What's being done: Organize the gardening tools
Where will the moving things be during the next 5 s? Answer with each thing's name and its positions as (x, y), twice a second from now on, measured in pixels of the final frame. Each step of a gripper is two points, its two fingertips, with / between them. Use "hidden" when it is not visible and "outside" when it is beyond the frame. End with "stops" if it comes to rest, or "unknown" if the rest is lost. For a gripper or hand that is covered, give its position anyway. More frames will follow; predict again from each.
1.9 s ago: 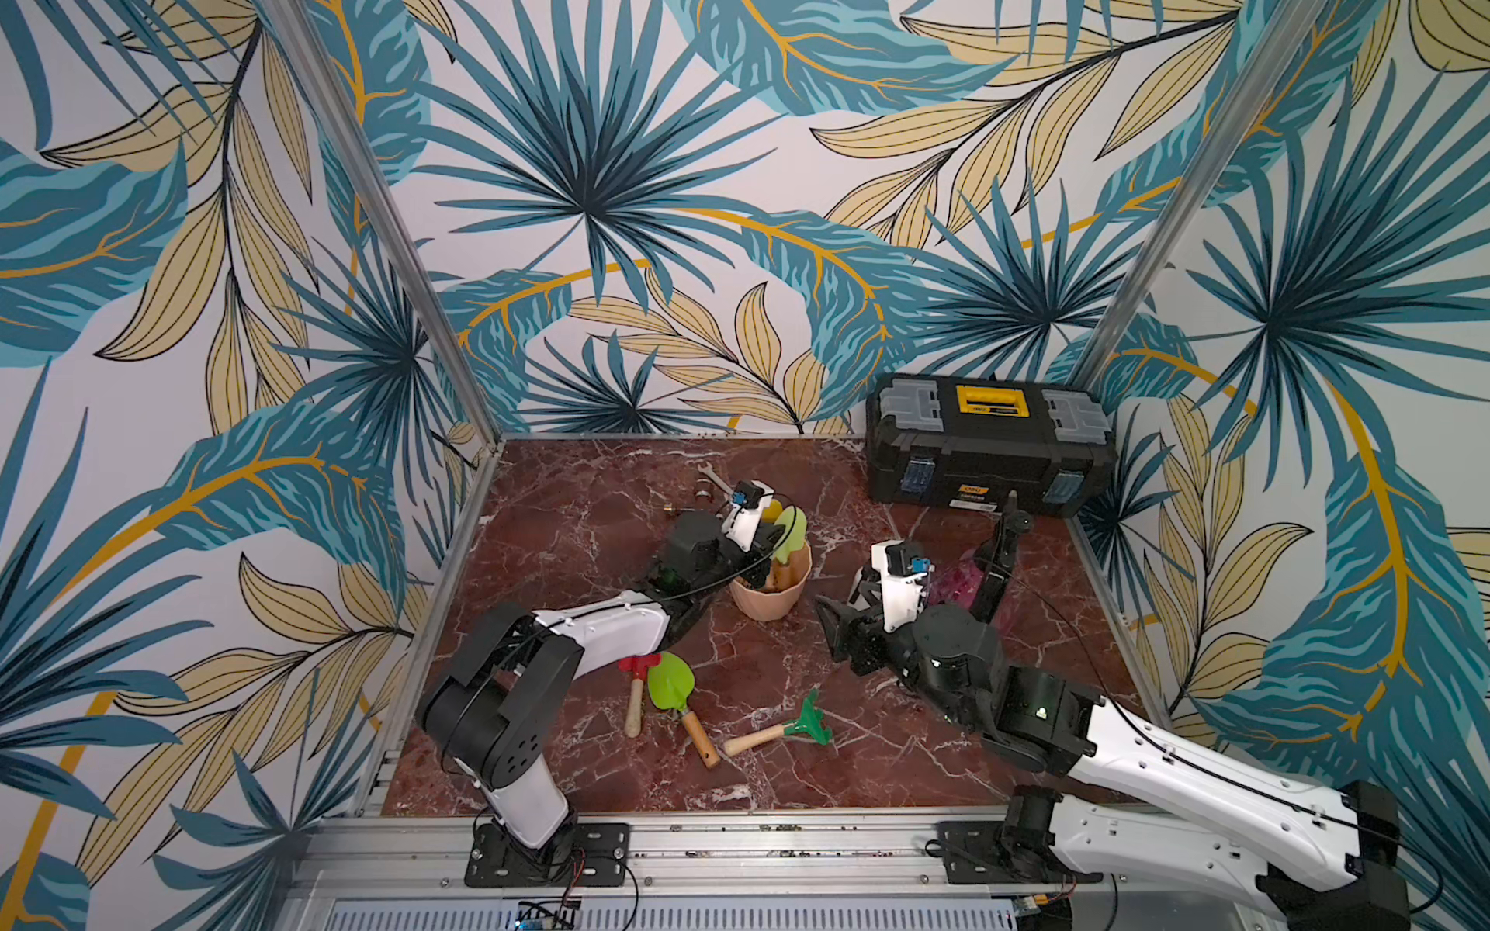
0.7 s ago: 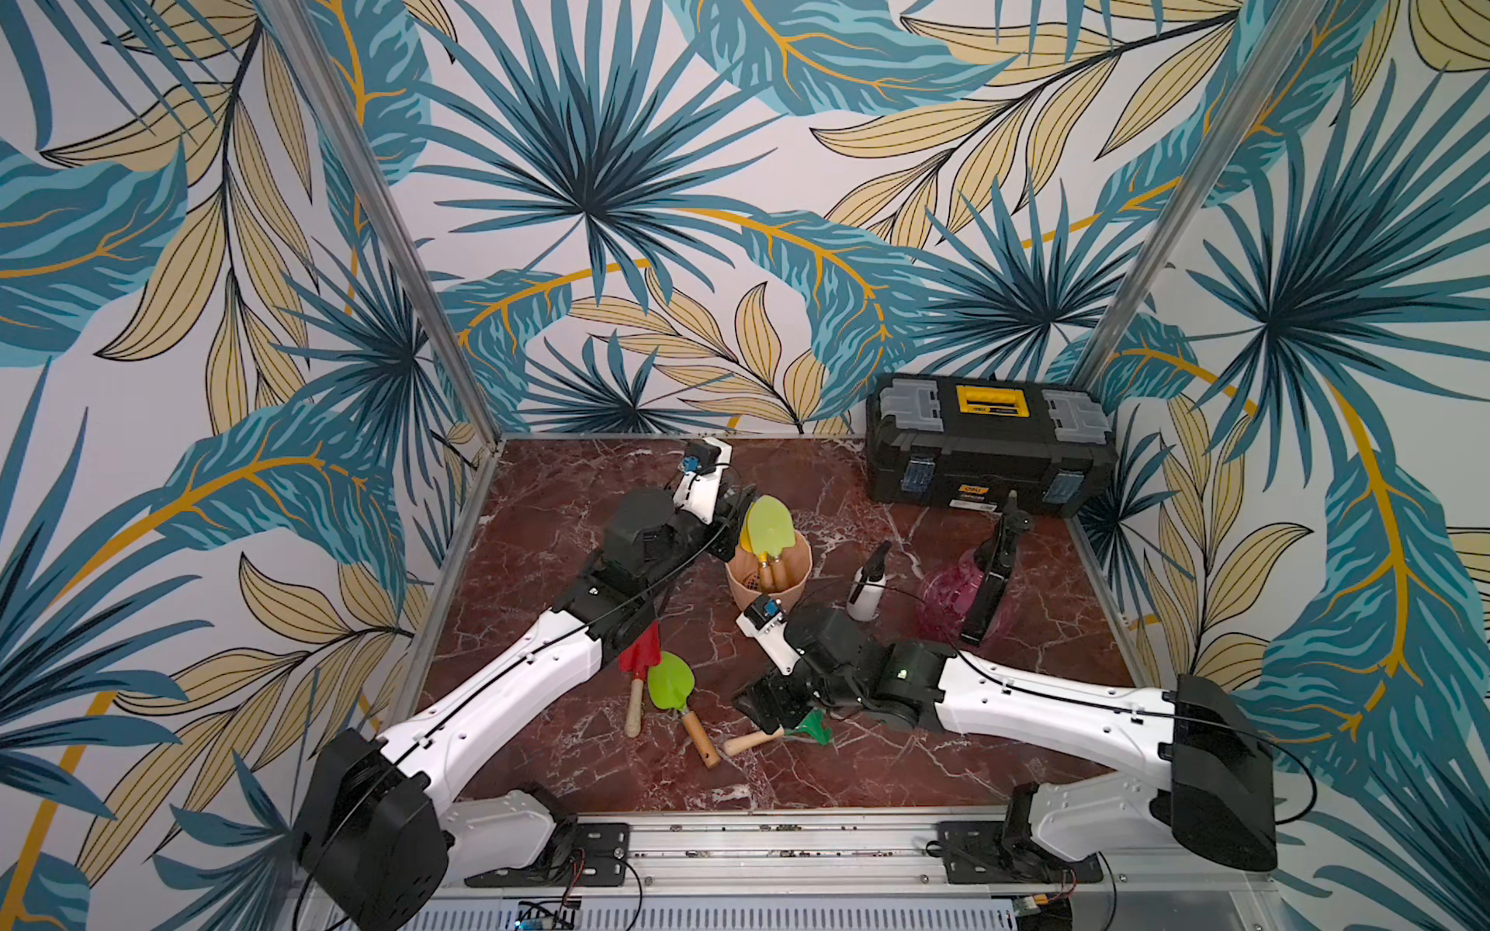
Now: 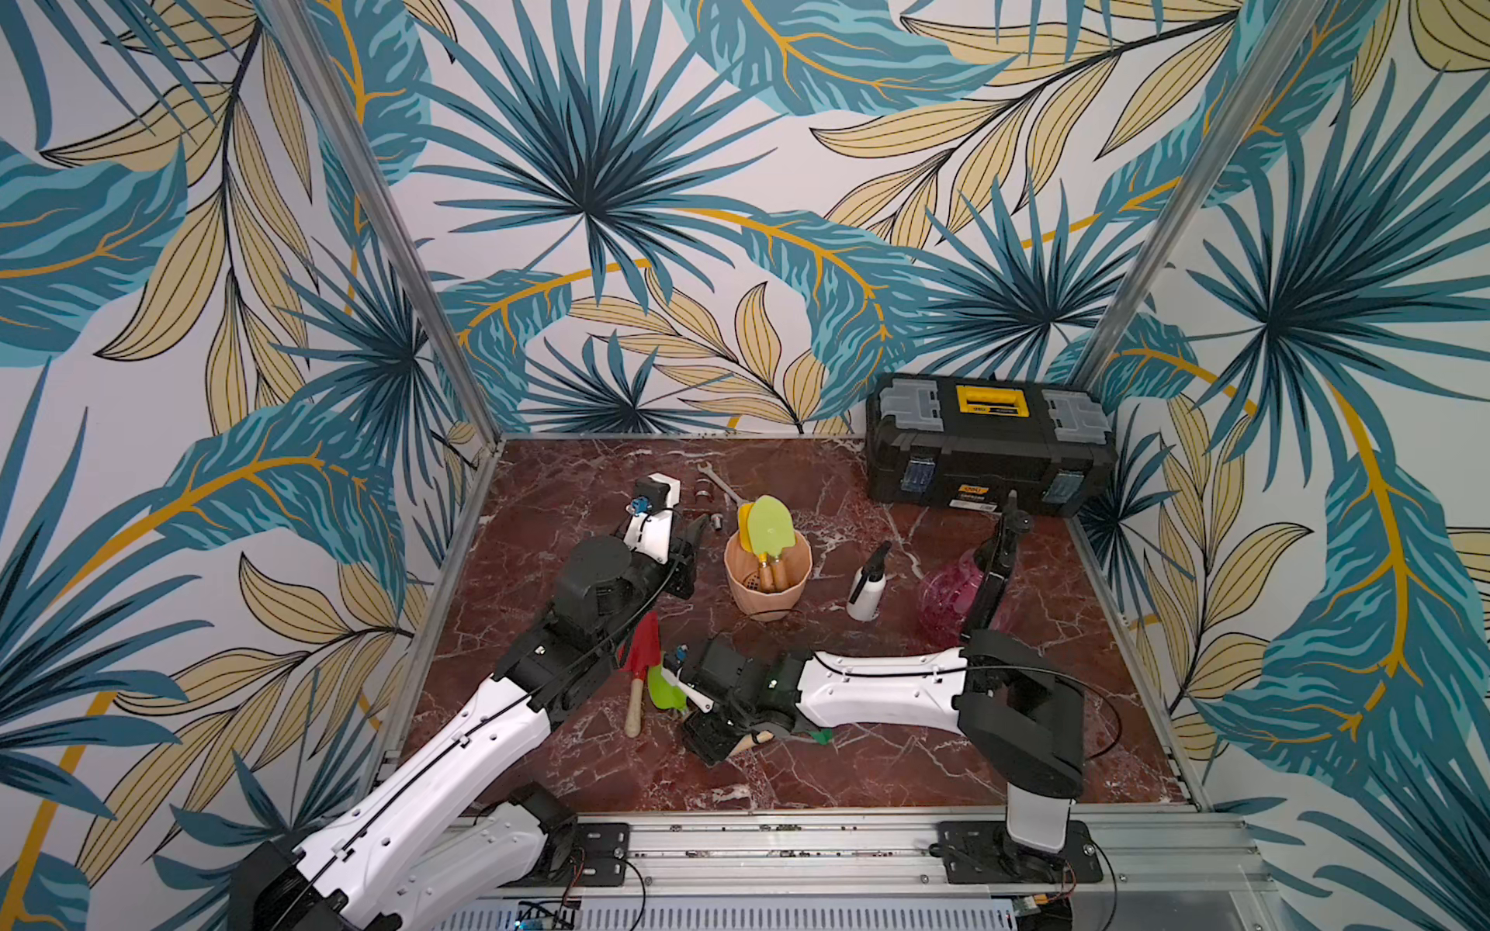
bright green trowel with wooden handle: (682, 703) (682, 701) (696, 656) (759, 596) (763, 575) (770, 567) (769, 541) (766, 522) (771, 528) (775, 540) (782, 545)
left gripper: (659, 514)/(705, 519) (649, 519)/(696, 524) (654, 517)/(699, 524) (687, 510)/(729, 517) (726, 516)/(757, 525) (759, 519)/(773, 526) (760, 500)/(770, 505) (759, 483)/(768, 488) (766, 489)/(775, 493) (775, 503)/(785, 510) (775, 510)/(789, 518)
right gripper: (689, 738)/(717, 726) (696, 733)/(710, 726) (708, 687)/(722, 682) (768, 647)/(782, 642) (768, 629)/(784, 624) (758, 616)/(791, 607) (760, 622)/(799, 609) (800, 617)/(844, 599) (815, 614)/(859, 577) stops

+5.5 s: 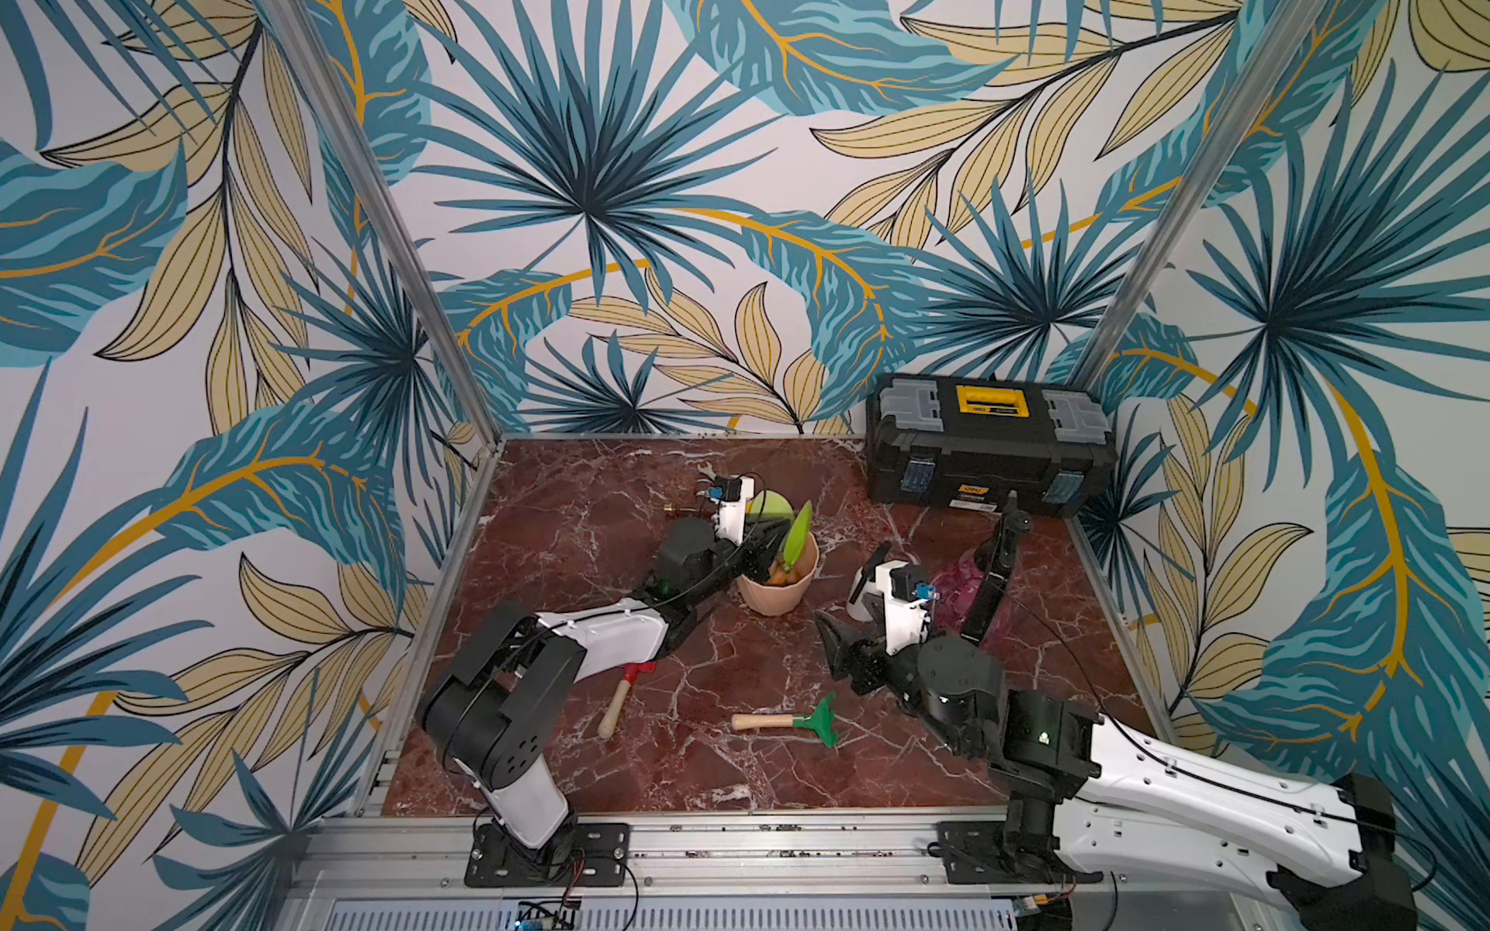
red shovel with wooden handle: (631, 668) (631, 668) (631, 668) (631, 669) (633, 671) (638, 666) (657, 633) (693, 612) (715, 599) (720, 595) (757, 553)
left gripper: (775, 517)/(794, 526) (748, 510)/(776, 519) (686, 584)/(714, 593) (643, 641)/(672, 649) (628, 671)/(658, 677) (626, 683)/(644, 688) (640, 658)/(657, 663) (677, 645)/(693, 650) (698, 635)/(716, 640) (703, 630)/(725, 635) (705, 630)/(734, 633)
right gripper: (815, 614)/(859, 575) (797, 631)/(839, 610) (778, 663)/(814, 645) (766, 683)/(799, 667) (768, 687)/(800, 671) (768, 682)/(800, 667) (761, 645)/(791, 630) (739, 586)/(764, 570) (728, 555)/(748, 541) (730, 558)/(744, 547) (765, 533)/(776, 525)

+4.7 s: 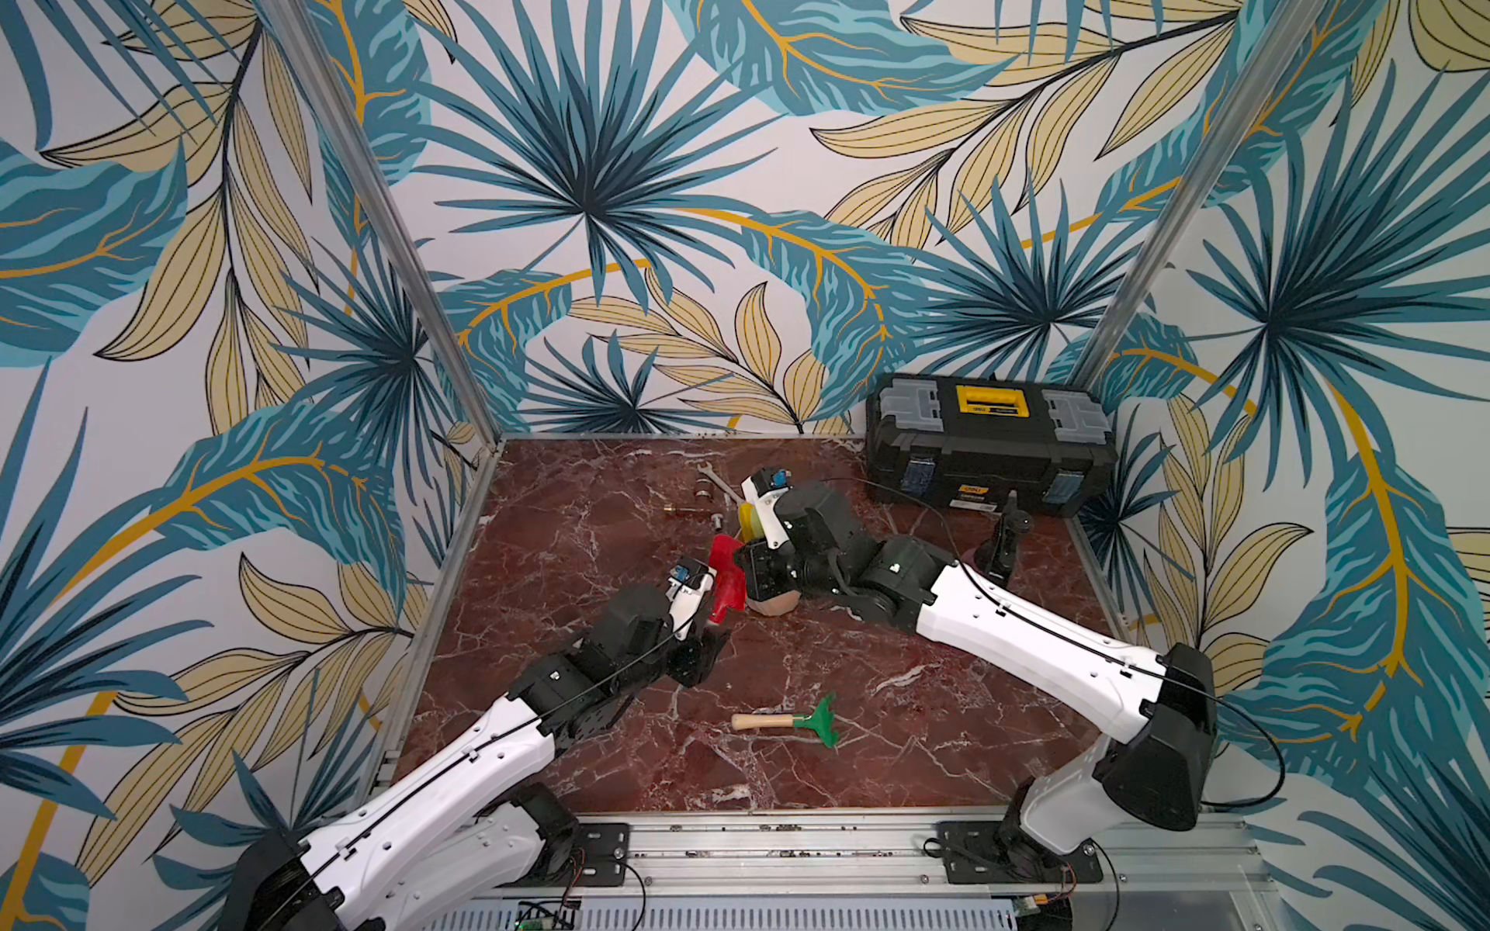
red shovel with wooden handle: (722, 594) (781, 526) (782, 520) (775, 533) (773, 541) (779, 547) (785, 545) (798, 533) stops
green rake with wooden handle: (791, 722) (791, 722) (791, 722) (791, 722) (791, 722) (791, 722) (791, 722) (791, 722) (791, 722) (787, 691) (783, 656)
left gripper: (705, 628)/(729, 633) (705, 630)/(737, 633) (708, 628)/(741, 630) (710, 626)/(743, 626) (712, 632)/(745, 634) (712, 635)/(745, 640) (722, 649)/(752, 656) (759, 710)/(775, 735) (771, 712)/(775, 735) (766, 696)/(772, 707) (758, 671)/(769, 679)
right gripper: (731, 559)/(743, 549) (789, 515)/(798, 508) (782, 516)/(791, 509) (771, 533)/(780, 526) (767, 539)/(778, 532) (766, 551)/(782, 539) (768, 549)/(794, 533) (854, 577)/(880, 554) (871, 594)/(894, 566) (859, 596)/(886, 567) (845, 598)/(877, 568)

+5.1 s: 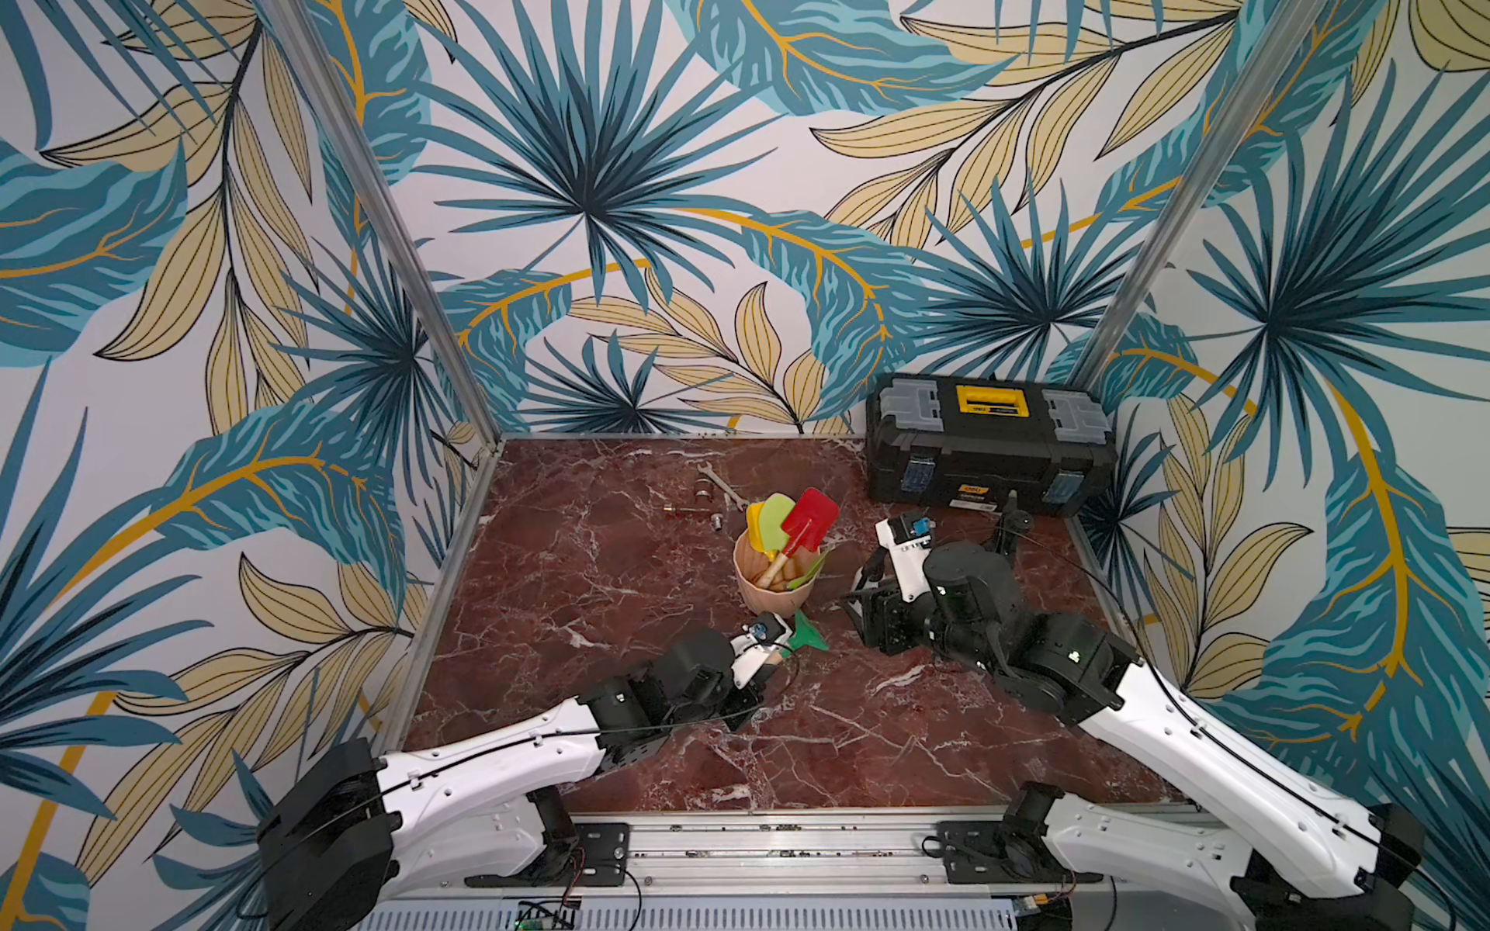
green rake with wooden handle: (782, 652) (755, 614) (741, 594) (738, 585) (739, 581) (740, 577) (743, 564) (747, 551) stops
left gripper: (757, 668)/(768, 675) (735, 636)/(748, 642) (726, 619)/(741, 623) (724, 613)/(743, 615) (721, 614)/(751, 618) (717, 617)/(761, 621) (707, 616)/(751, 620) (697, 615)/(741, 619) (691, 613)/(735, 618) stops
right gripper: (843, 598)/(875, 568) (788, 599)/(824, 582) (761, 587)/(793, 575) (748, 574)/(768, 566) (746, 567)/(762, 561) (745, 561)/(757, 557) (744, 560)/(756, 554) (743, 559)/(755, 552) (741, 566)/(754, 559) (740, 573)/(758, 565) (739, 576)/(768, 564)

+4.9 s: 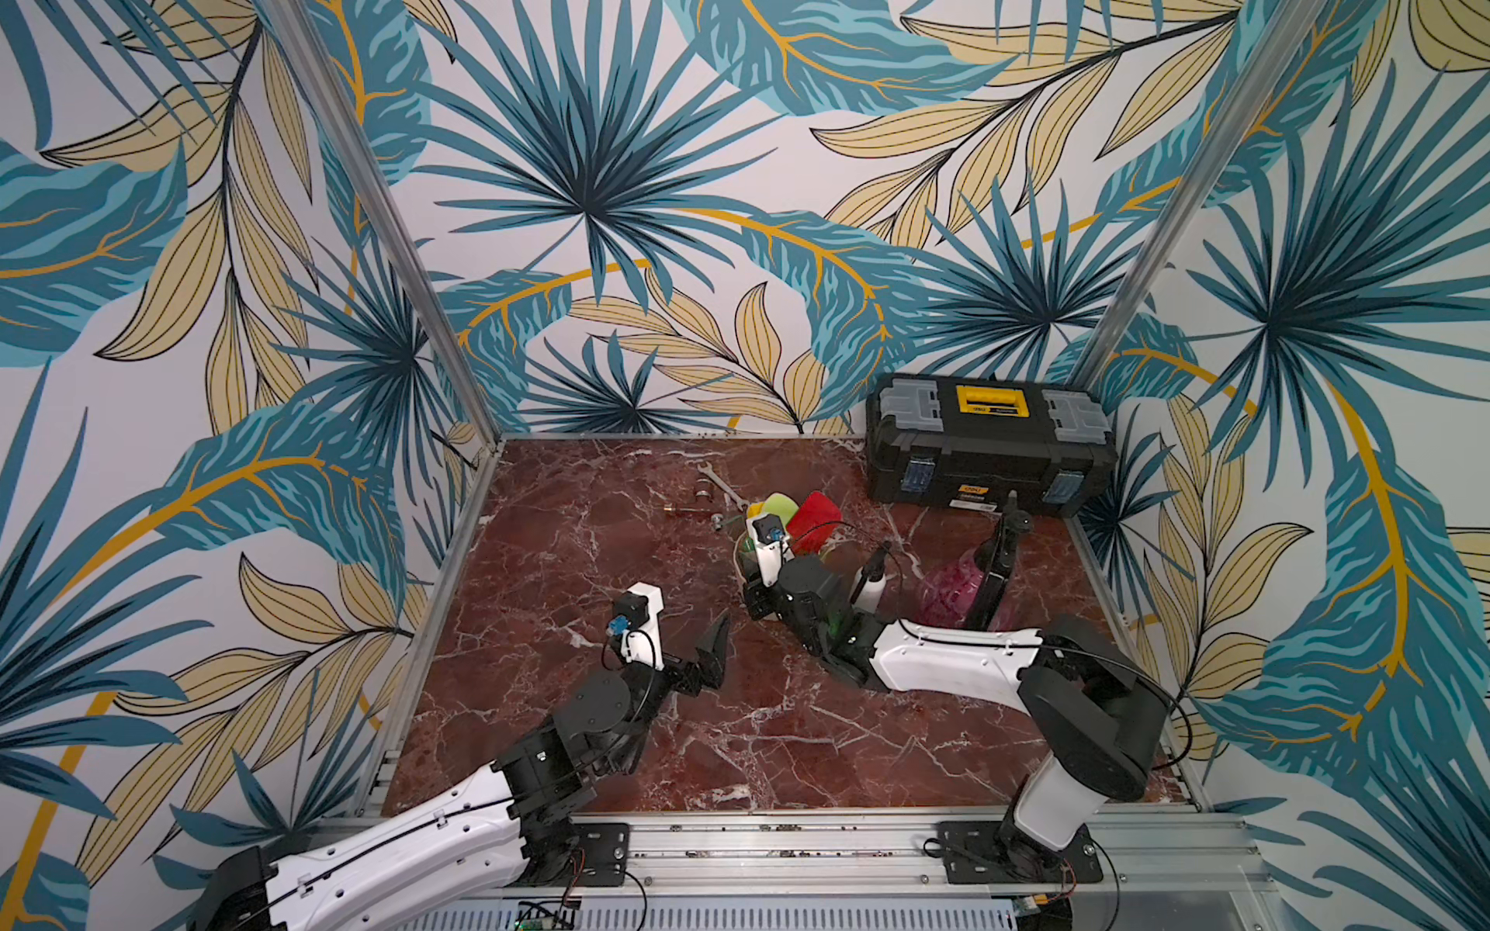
left gripper: (682, 612)/(729, 617) (670, 607)/(718, 613) (629, 597)/(692, 607) (576, 584)/(662, 601) stops
right gripper: (738, 575)/(766, 563) (757, 580)/(789, 567) (808, 596)/(844, 576) (861, 625)/(899, 601) (892, 648)/(934, 627) (913, 636)/(958, 619) (914, 620)/(963, 607) (915, 613)/(966, 601) (939, 599)/(986, 585) (953, 564)/(1002, 548) (970, 554)/(1005, 542)

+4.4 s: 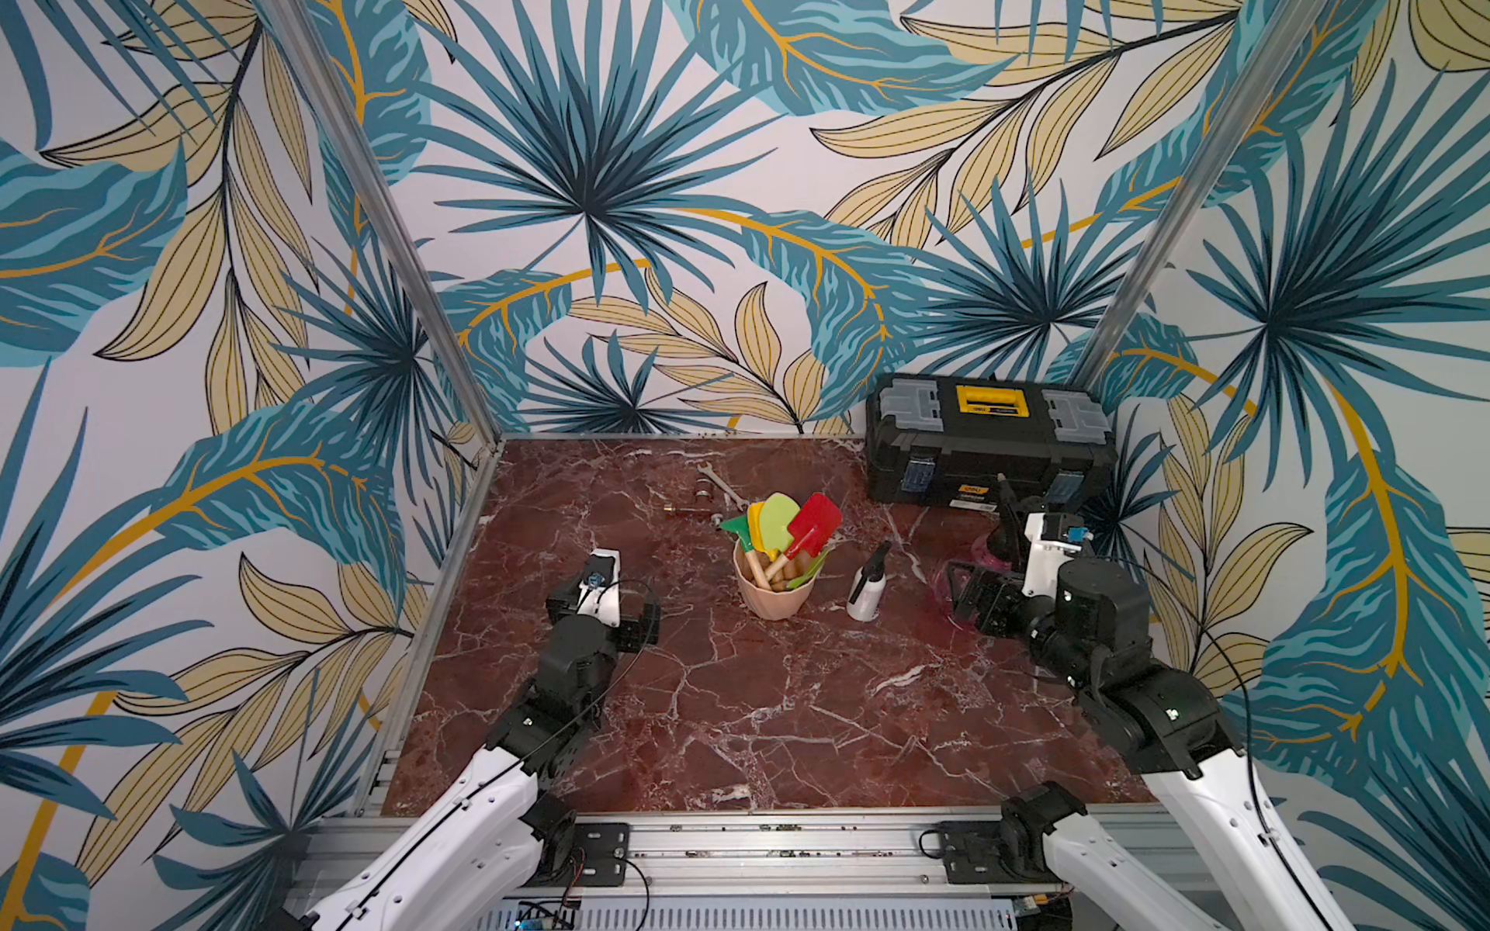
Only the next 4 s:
pink spray bottle with black pump: (978, 570) (974, 571) (969, 572) (948, 561) (926, 534) (910, 527) stops
right gripper: (950, 566)/(1001, 549) (967, 556)/(1004, 543) (984, 547)/(1007, 537) (965, 526)/(984, 517) (941, 499)/(957, 490) (920, 490)/(940, 481) (930, 501)/(963, 487) (968, 550)/(1017, 538) (969, 559)/(1036, 552)

